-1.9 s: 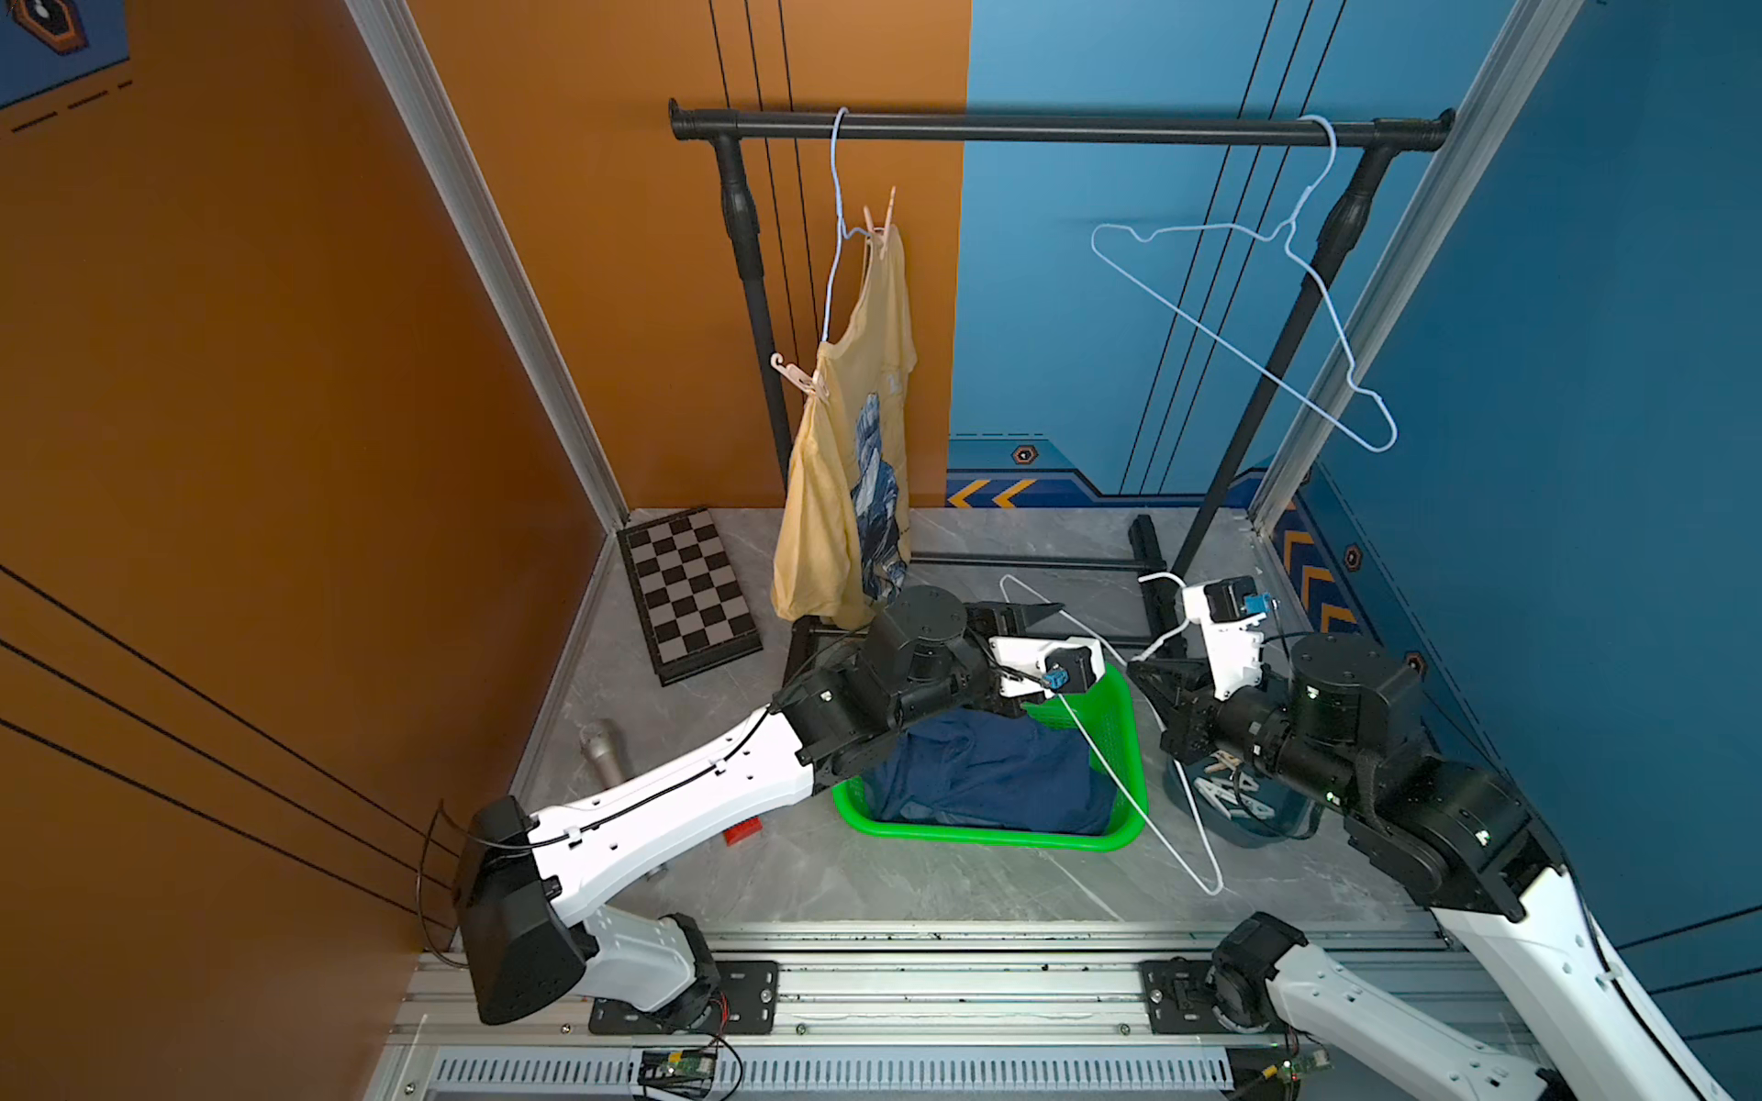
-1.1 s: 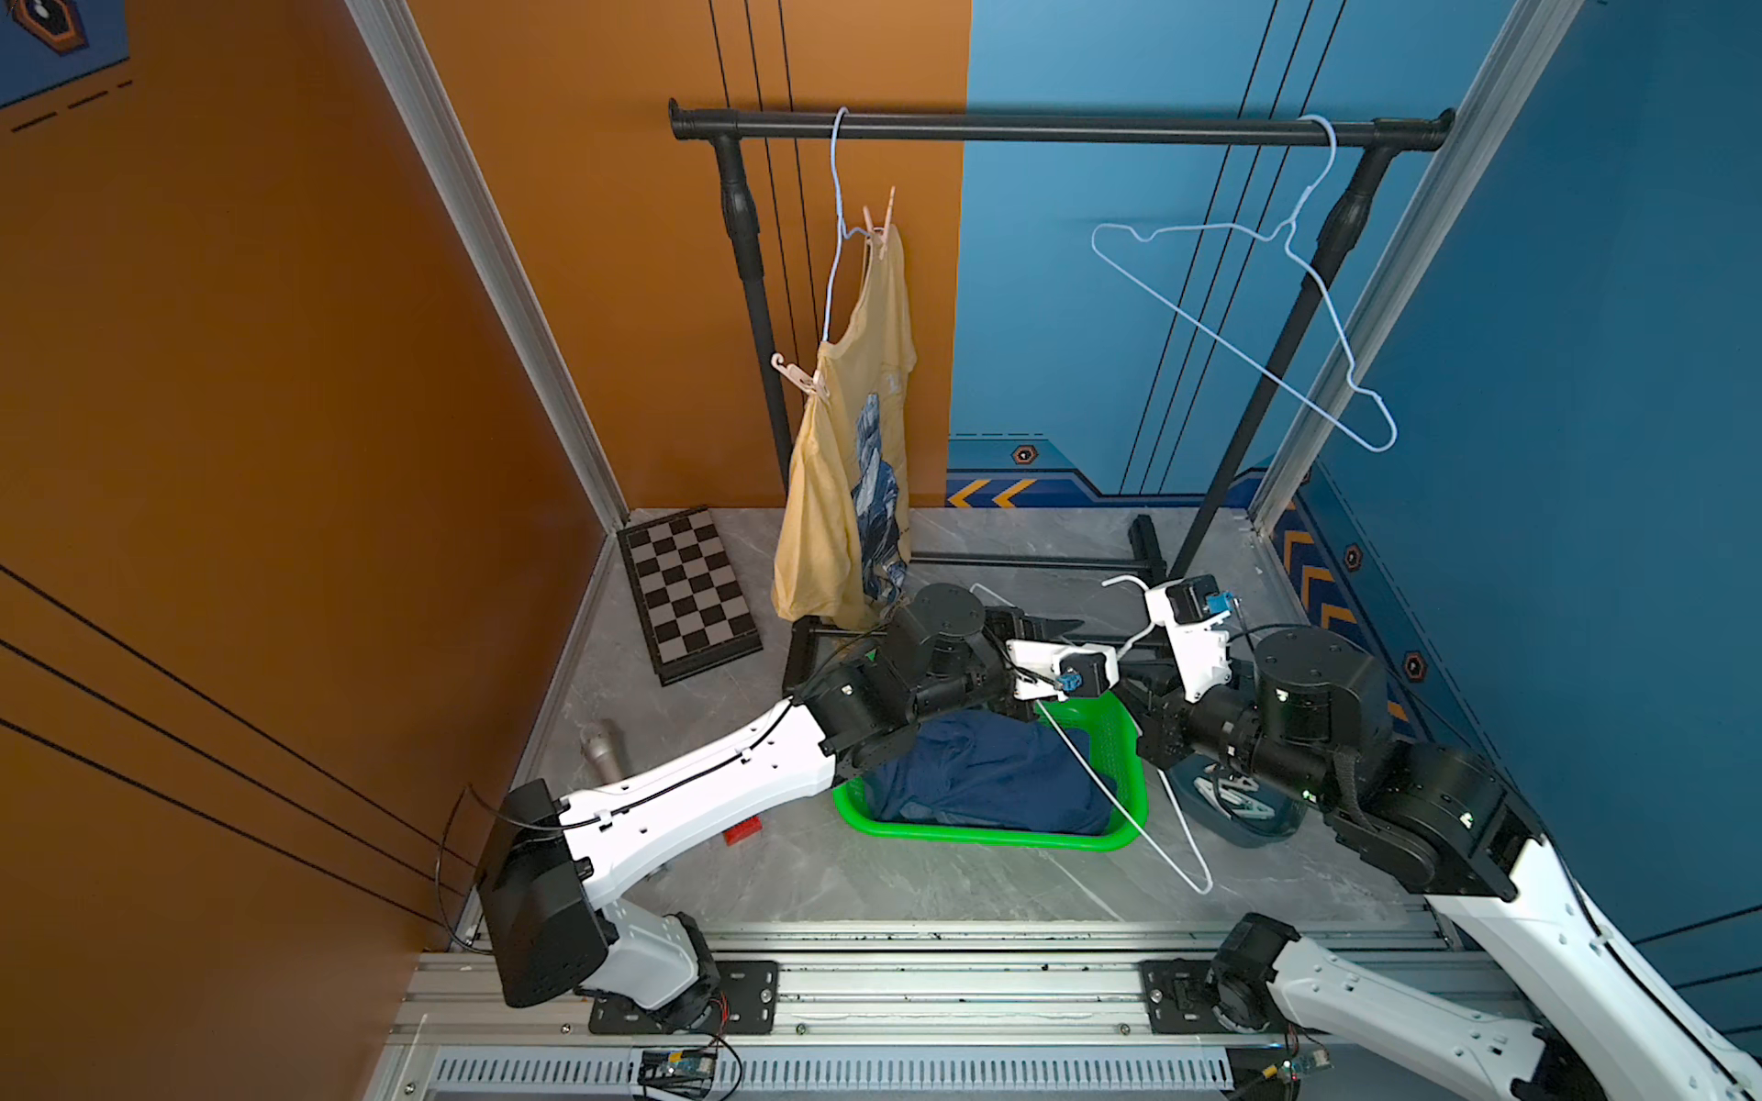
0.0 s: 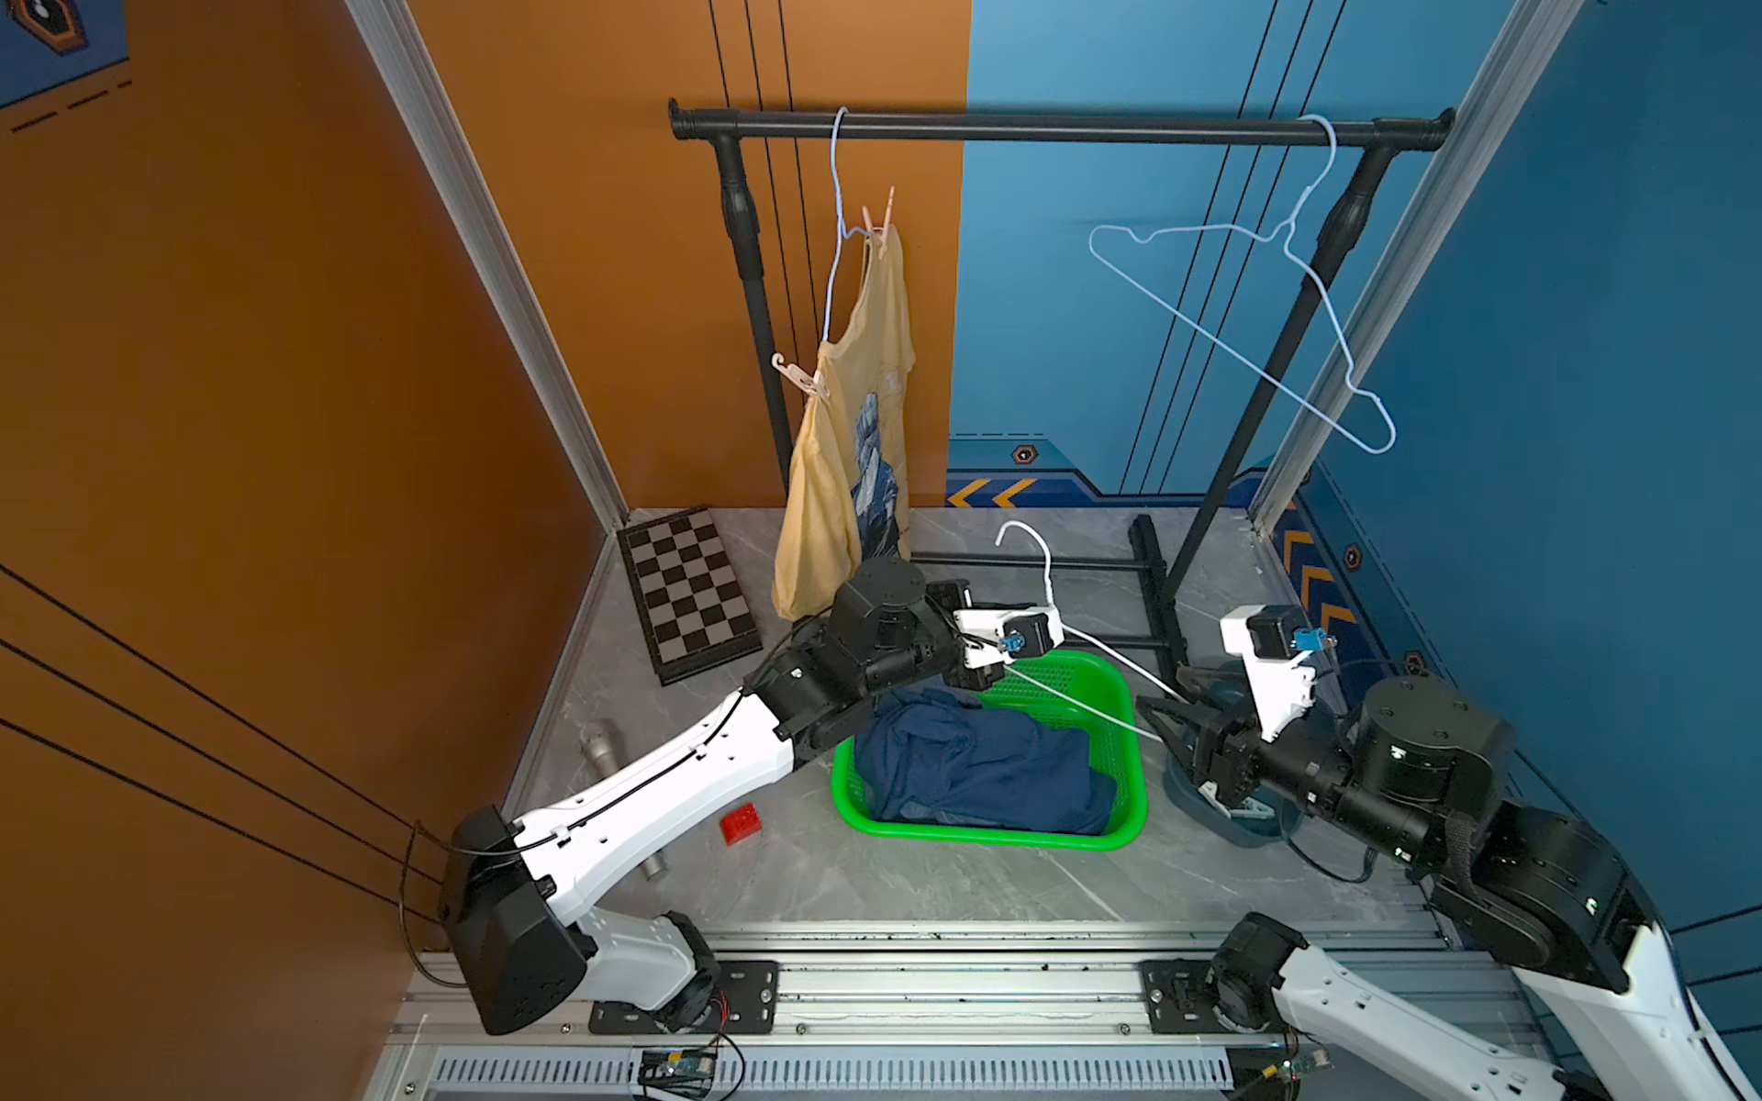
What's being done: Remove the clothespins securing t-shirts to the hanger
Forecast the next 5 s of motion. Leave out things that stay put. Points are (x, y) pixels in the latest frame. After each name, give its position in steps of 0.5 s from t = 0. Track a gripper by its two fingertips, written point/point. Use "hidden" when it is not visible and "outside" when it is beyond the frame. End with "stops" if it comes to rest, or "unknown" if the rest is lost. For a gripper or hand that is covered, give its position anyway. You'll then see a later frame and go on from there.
white wire hanger: (1082, 666) (1060, 652) (1063, 655) (1065, 655) (1091, 614) (1118, 556) (1158, 439) (1174, 331) (1163, 307) stops
robot's left gripper: (1031, 605)/(1032, 610) (1001, 595)/(1002, 599) (1002, 597)/(1003, 601) (1001, 595)/(1003, 603) (997, 574)/(1015, 628) (1010, 498)/(1050, 549) (1033, 405)/(1085, 449) (1041, 346)/(1097, 384) (1028, 305)/(1087, 339) (1036, 314)/(1092, 347) (1019, 330)/(1076, 365)
robot's right gripper: (1137, 700)/(1175, 674) (1147, 708)/(1174, 687) (1160, 700)/(1177, 685) (1164, 697)/(1167, 694) (1181, 680)/(1185, 678) (1209, 618)/(1213, 616) (1234, 511)/(1239, 510) (1249, 412)/(1254, 411) (1238, 372)/(1242, 372) (1217, 385)/(1249, 381) (1257, 409)/(1322, 400)

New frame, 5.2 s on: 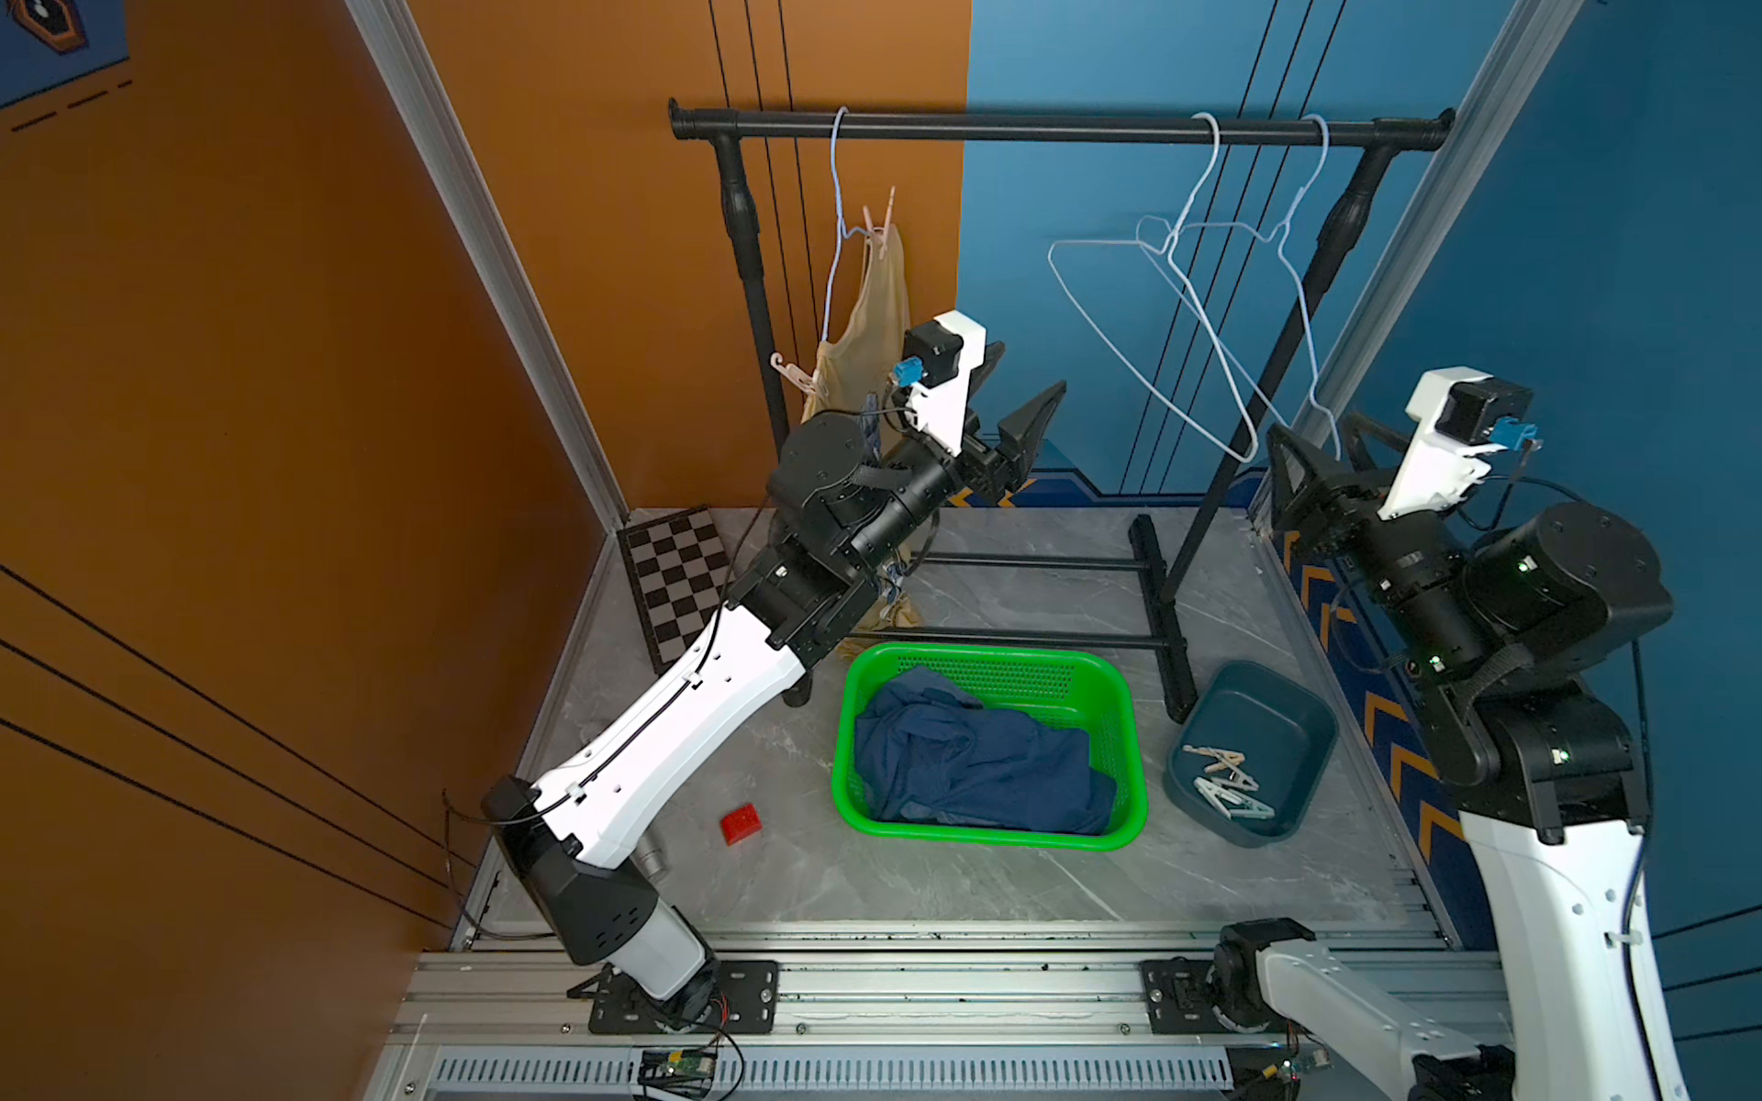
tan t-shirt: (848, 457) (848, 457) (848, 457) (860, 457) (873, 457) (877, 457) (873, 457) (876, 449) stops
pink clothespin: (796, 372) (796, 372) (796, 372) (832, 376) (872, 380) (883, 380) (878, 383) (907, 375) (922, 367) (929, 355) (937, 340)
pink clothespin: (881, 223) (881, 223) (881, 223) (859, 223) (835, 223) (831, 222) (840, 220) (817, 225) (788, 229) (771, 224) (766, 212)
robot's left gripper: (1002, 348)/(1061, 386) (839, 434)/(918, 474) (753, 462)/(842, 488) (846, 466)/(917, 503) (901, 469)/(964, 516) (838, 469)/(907, 519) (783, 484)/(858, 527) (753, 413)/(833, 438) (735, 328)/(820, 348) (739, 305)/(824, 324) (741, 309)/(825, 329)
robot's right gripper: (1277, 429)/(1347, 419) (1291, 475)/(1362, 463) (1192, 483)/(1255, 462) (1044, 474)/(1108, 437) (945, 449)/(999, 416) (884, 429)/(936, 402) (859, 420)/(896, 404) (902, 403)/(927, 392) (916, 395)/(923, 392) (918, 387)/(923, 385) (940, 361)/(944, 359)

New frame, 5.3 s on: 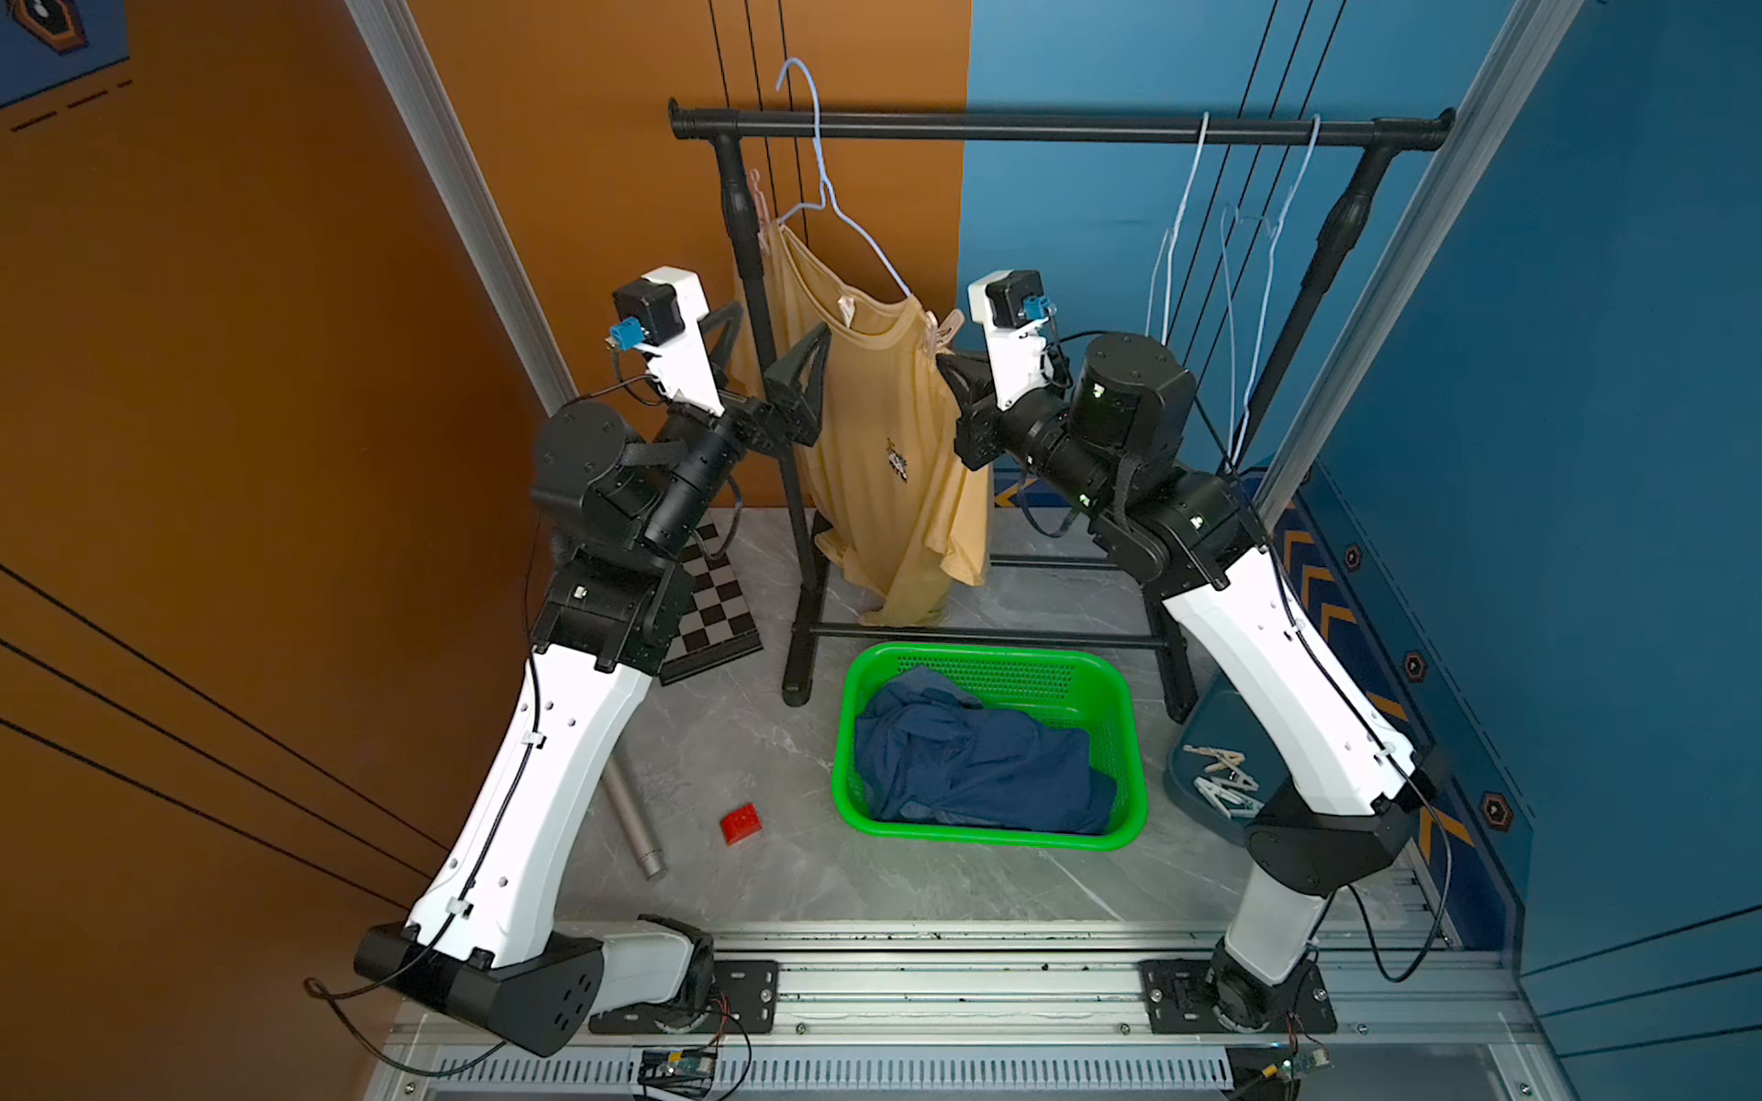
light blue wire hanger: (845, 250) (870, 236) (922, 217) (986, 210) (1073, 219) (1180, 231) (1085, 376) (991, 484) (986, 343) (1010, 408) (1011, 510)
tan t-shirt: (881, 435) (901, 431) (938, 428) (987, 437) (1038, 455) (1097, 476) (1071, 580) (1030, 655) (986, 543) (992, 576) (999, 638)
pink clothespin: (942, 330) (982, 324) (1056, 317) (1148, 337) (1289, 380) (1416, 434) (1295, 524) (1176, 583) (1151, 435) (1186, 514) (1163, 595)
pink clothespin: (763, 204) (776, 193) (805, 182) (835, 176) (873, 160) (939, 149) (898, 323) (845, 457) (831, 323) (836, 380) (868, 484)
robot's left gripper: (740, 307)/(825, 329) (738, 307)/(823, 329) (726, 326)/(811, 349) (699, 375)/(787, 401) (689, 425)/(776, 453) (695, 448)/(781, 477) (720, 470)/(803, 501) (727, 478)/(810, 509) (731, 482)/(814, 513) (733, 491)/(816, 523) (723, 503)/(807, 536)
robot's right gripper: (944, 355)/(949, 353) (957, 343)/(962, 340) (1024, 331)/(1029, 328) (1139, 382)/(1144, 378) (1254, 397)/(1258, 393) (1422, 464)/(1426, 458) (1316, 554)/(1320, 549) (1166, 599)/(1169, 594) (1140, 442)/(1142, 439) (1165, 540)/(1167, 537) (1149, 623)/(1150, 621)

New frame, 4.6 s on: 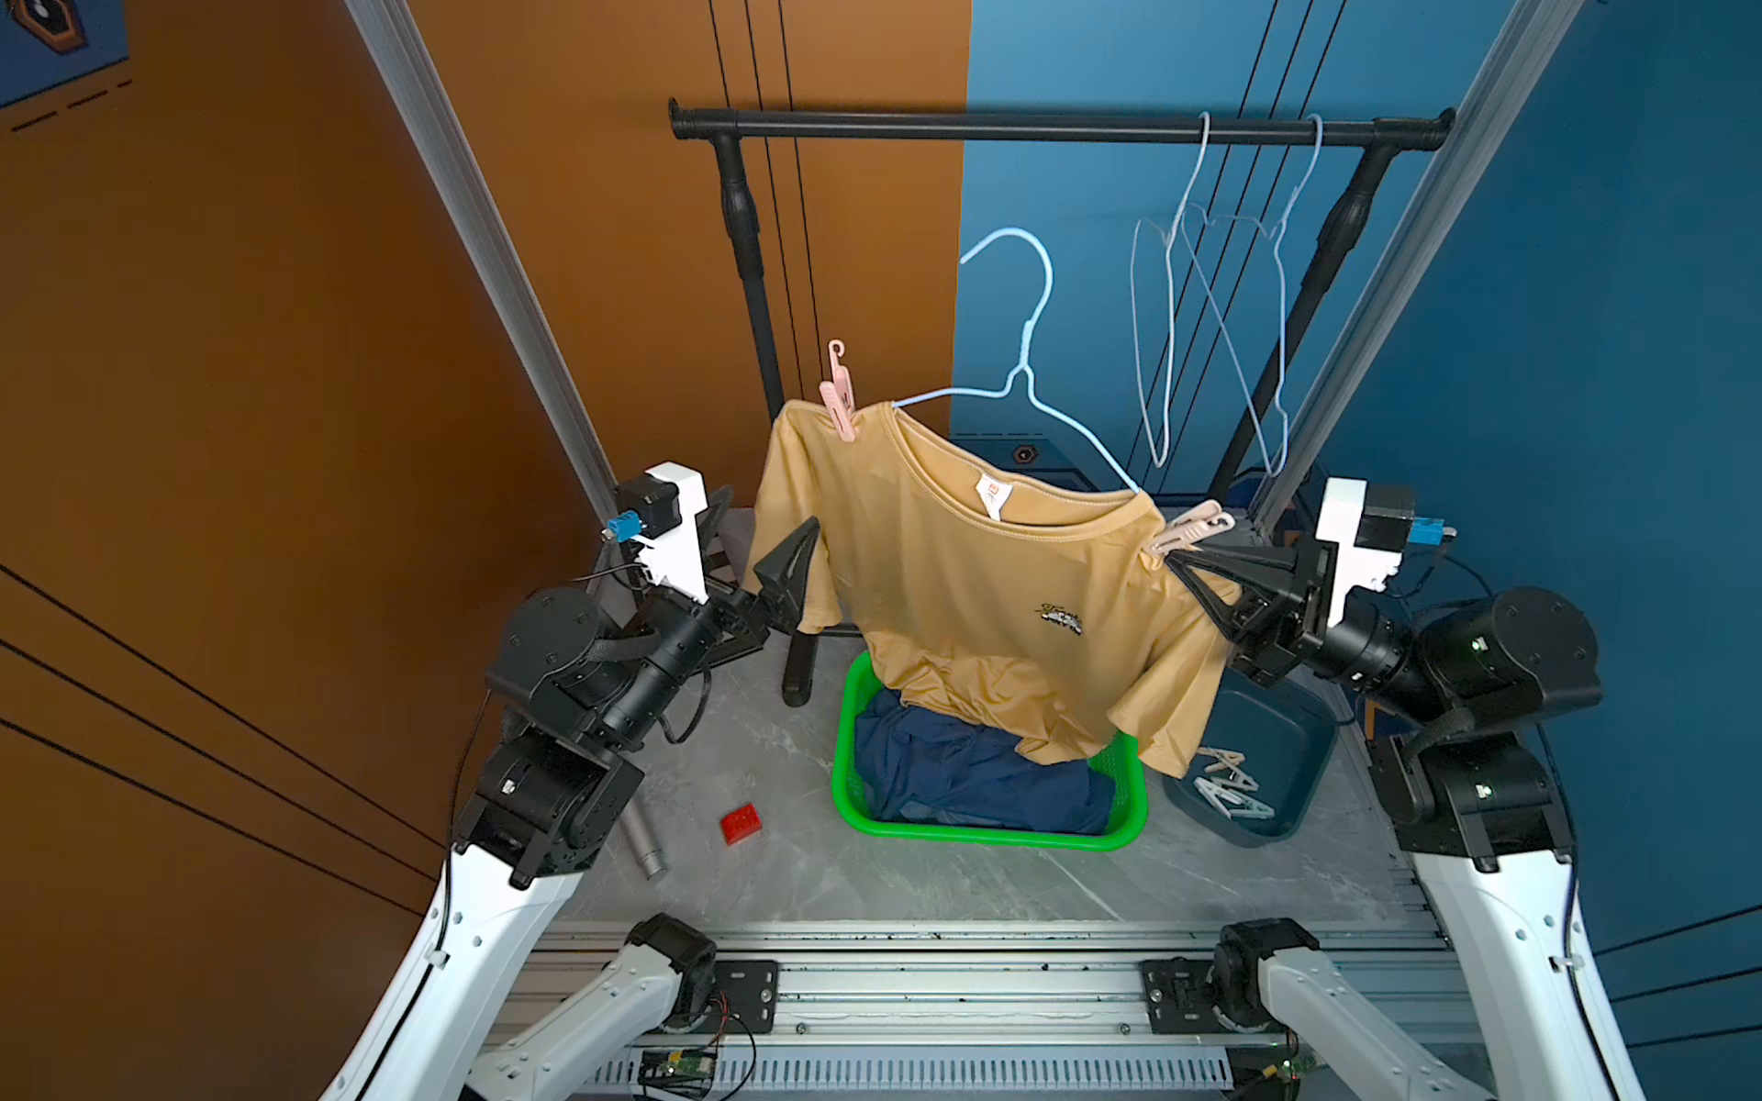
light blue wire hanger: (1013, 421) (1010, 523) (1002, 570) (985, 611) (981, 618) (983, 613) (981, 611) (973, 609) (935, 614) (934, 626) (953, 638)
tan t-shirt: (994, 584) (999, 647) (1002, 683) (1005, 718) (1008, 726) (1008, 724) (1007, 724) (1005, 721) (983, 714) stops
pink clothespin: (1192, 528) (1159, 606) (1134, 644) (1112, 681) (1102, 684) (1107, 679) (1105, 677) (1094, 675) (1057, 672) (1058, 679) (1082, 688)
pink clothespin: (837, 391) (873, 498) (878, 545) (870, 597) hidden hidden hidden hidden (790, 584) (803, 587) (826, 594)
robot's left gripper: (733, 492)/(816, 523) (723, 505)/(807, 537) (782, 533)/(855, 569) (909, 560)/(966, 600) (965, 545)/(998, 563) (961, 551)/(996, 569) (977, 562)/(996, 571) (976, 562)/(979, 564) (916, 555)/(920, 557) (970, 589)/(974, 591) (986, 600)/(990, 603)
robot's right gripper: (1171, 553)/(1173, 549) (1144, 628)/(1146, 626) (1125, 667)/(1127, 664) (1104, 699)/(1106, 696) (1098, 704)/(1100, 701) (1101, 699)/(1102, 696) (1101, 696)/(1102, 693) (1092, 714)/(1120, 667) (1101, 707)/(1142, 644) (1104, 728)/(1141, 661) (1093, 747)/(1120, 687)

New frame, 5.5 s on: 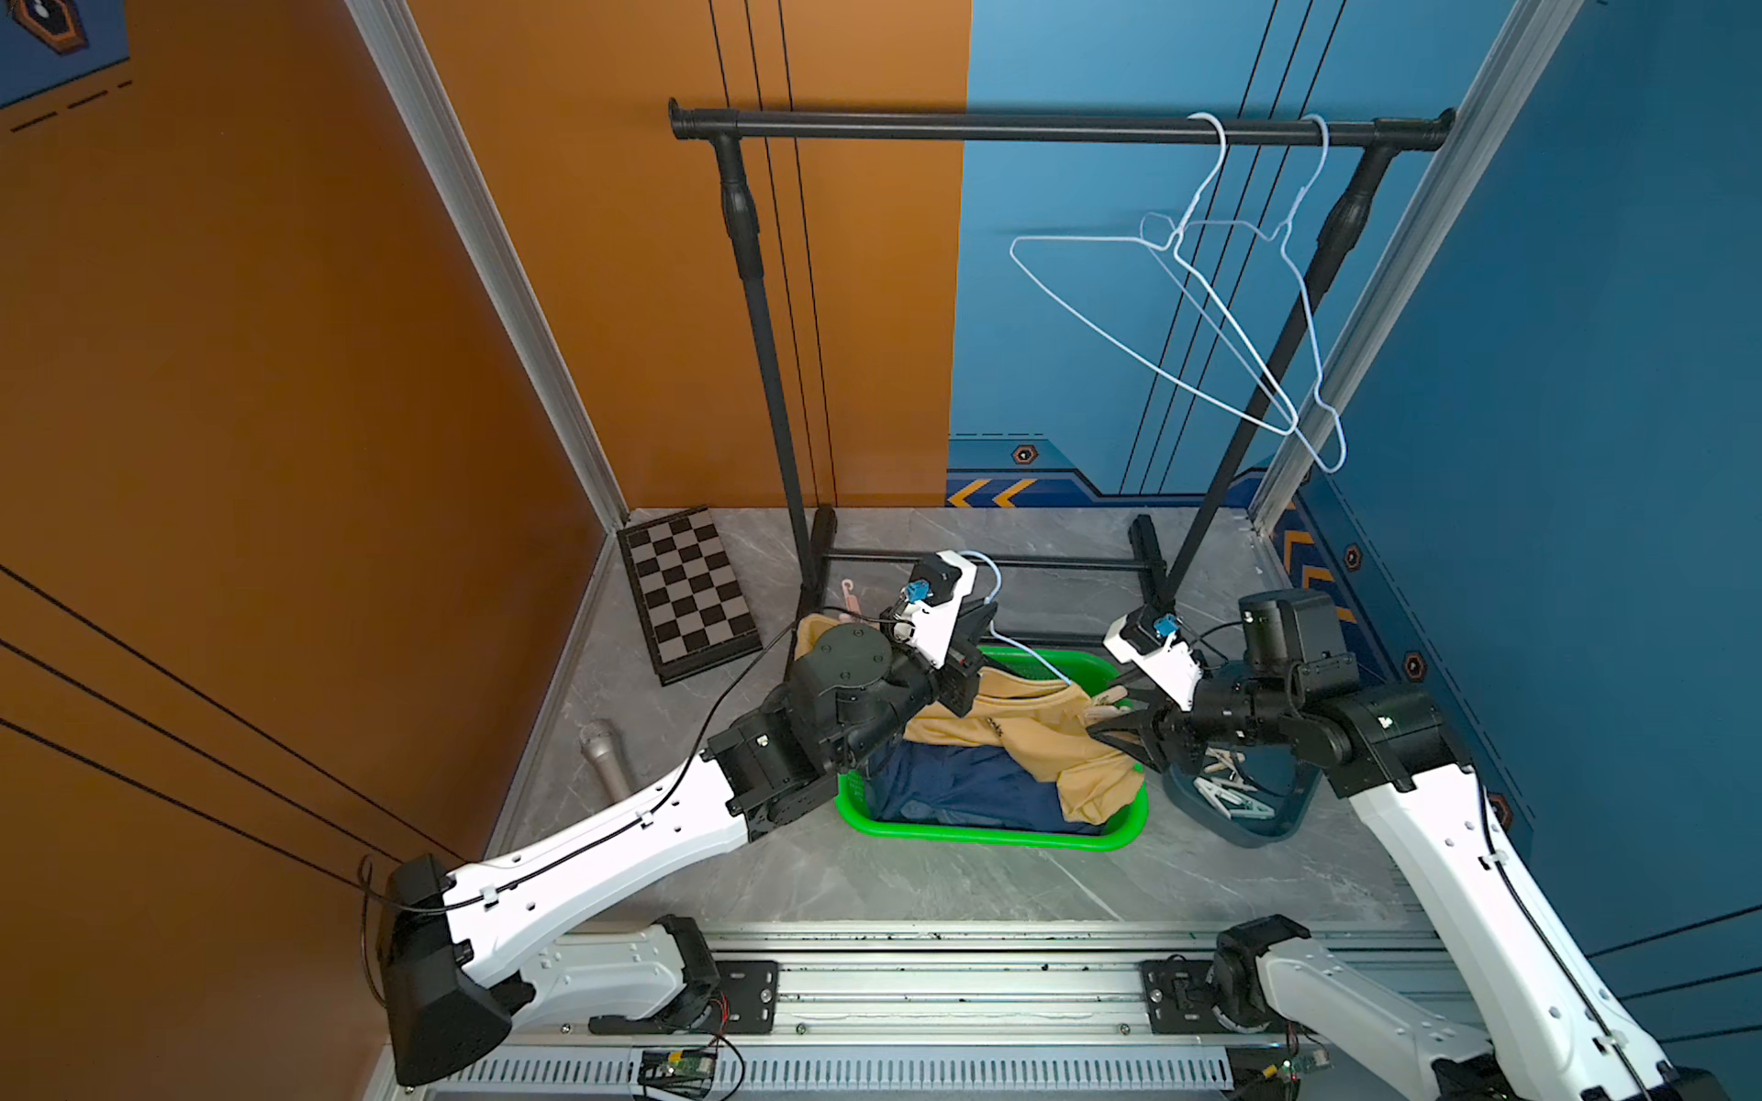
pink clothespin: (1107, 696) (1110, 699) (1110, 696) (1120, 694) (1154, 688) (1187, 683) hidden hidden (1214, 782) (1214, 769) (1214, 754)
robot's right gripper: (1091, 731)/(1109, 690) (1094, 719)/(1107, 690) (1100, 708)/(1108, 690) (1115, 707)/(1123, 691) (1149, 698)/(1160, 682) (1185, 690)/(1199, 675) (1224, 725)/(1239, 713) (1232, 767)/(1252, 752) (1220, 784)/(1242, 767) (1217, 784)/(1245, 763) (1217, 717)/(1256, 694)

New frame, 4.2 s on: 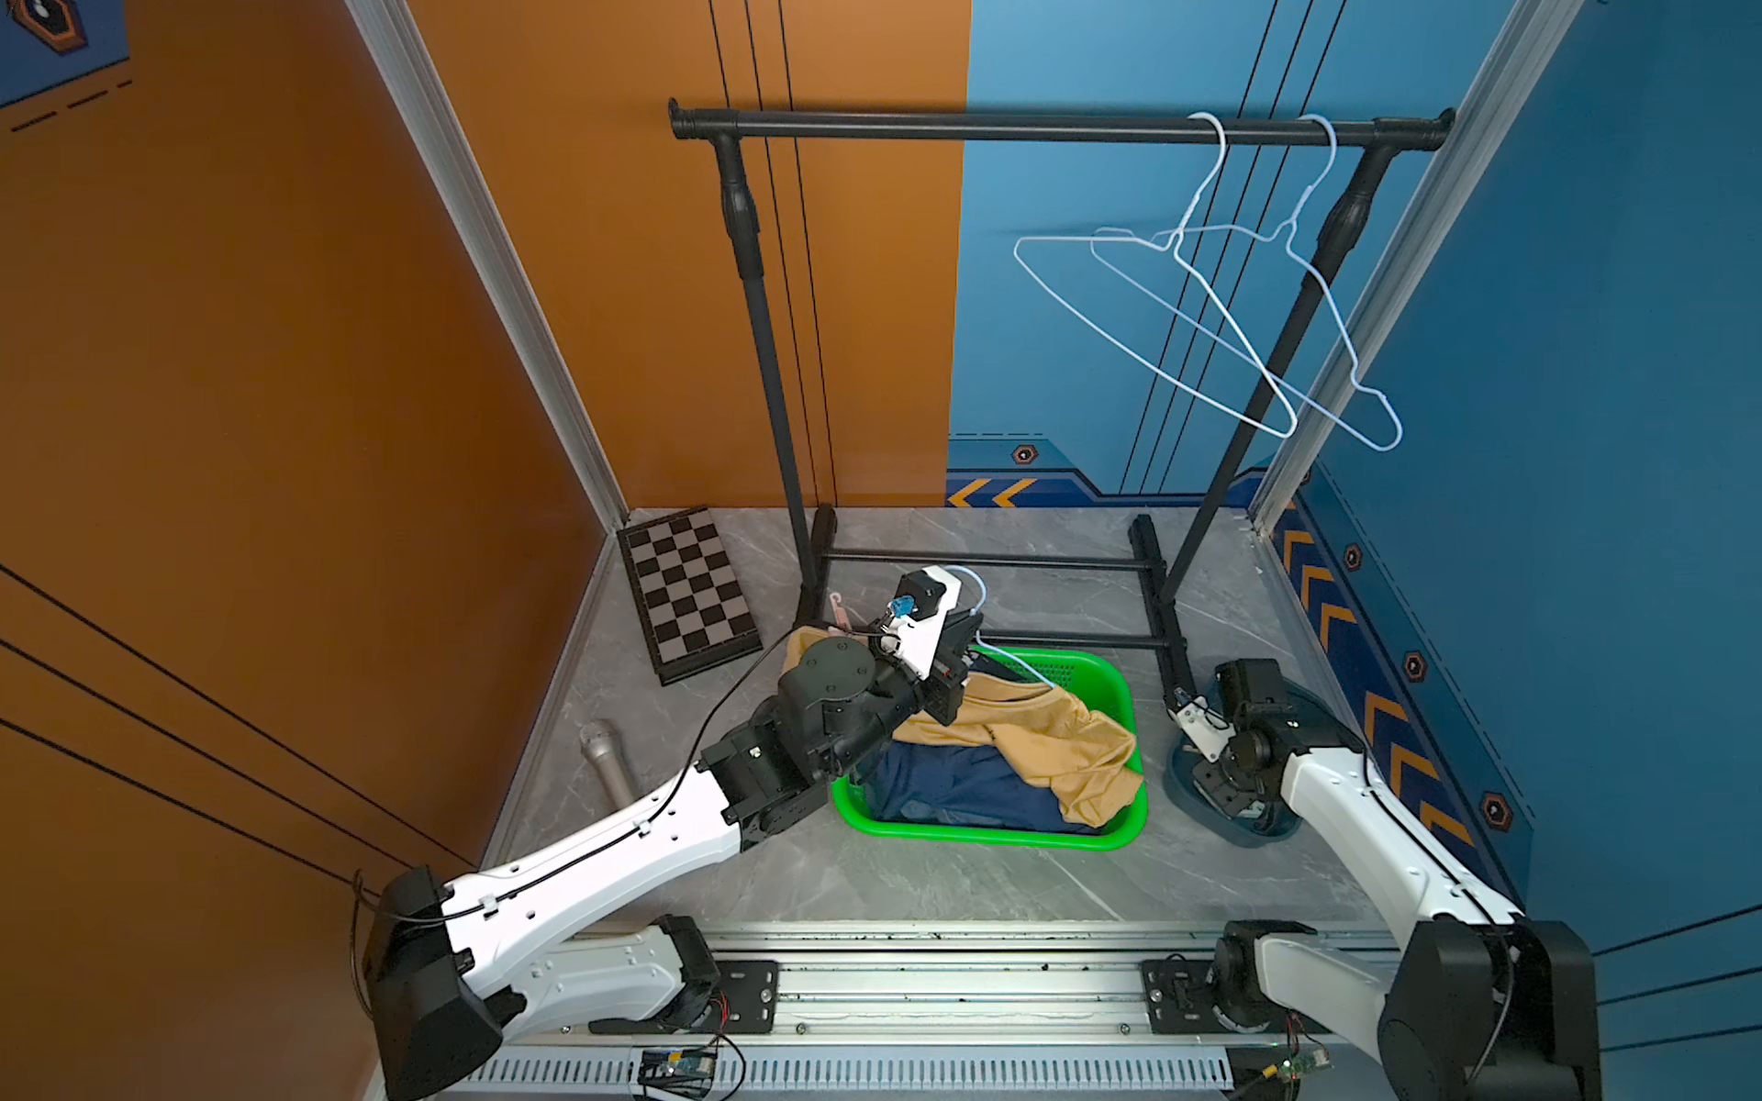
light blue wire hanger: (958, 655) (954, 653) (953, 658) (953, 647) (972, 652) (975, 652) (980, 644) (981, 648) (992, 661) (1003, 682) (1010, 711)
pink clothespin: (837, 611) (833, 611) (831, 617) (829, 608) (842, 611) (848, 608) (859, 589) (857, 599) (869, 624) (883, 656) (897, 695)
robot's left gripper: (975, 614)/(979, 617) (974, 614)/(978, 616) (971, 618)/(974, 621) (972, 606)/(975, 608) (990, 610)/(993, 612) (995, 610)/(999, 613) (993, 607)/(997, 610) (931, 586)/(974, 614) (835, 608)/(878, 648) (835, 656)/(860, 716) (858, 667)/(875, 734)
robot's right gripper: (1220, 785)/(1243, 767) (1219, 777)/(1250, 755) (1193, 673)/(1236, 649) (1081, 672)/(1115, 628) (997, 667)/(1018, 626) (976, 646)/(987, 624) (973, 630)/(975, 627) (980, 636)/(981, 632) (991, 647)/(992, 644) (1016, 682)/(1016, 678) (1019, 710)/(1019, 706)

